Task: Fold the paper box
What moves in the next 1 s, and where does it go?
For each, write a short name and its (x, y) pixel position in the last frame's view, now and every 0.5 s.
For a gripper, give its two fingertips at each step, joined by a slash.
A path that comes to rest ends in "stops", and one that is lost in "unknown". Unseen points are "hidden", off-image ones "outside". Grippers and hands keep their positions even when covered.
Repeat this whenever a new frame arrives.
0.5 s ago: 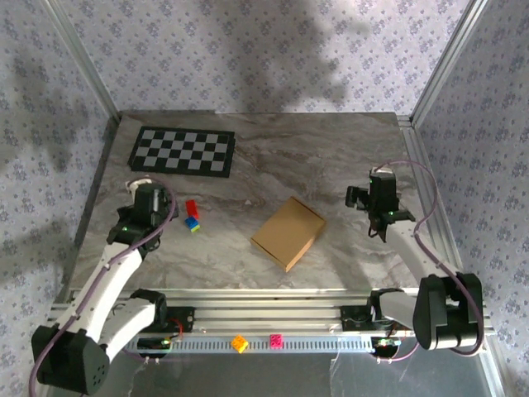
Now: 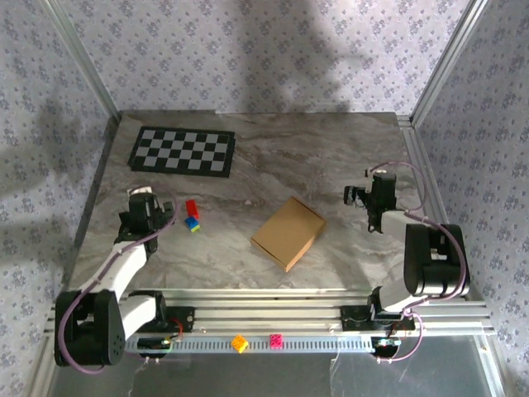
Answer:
robot's left gripper: (134, 214)/(164, 207) (140, 199)/(168, 192) (144, 193)/(172, 187)

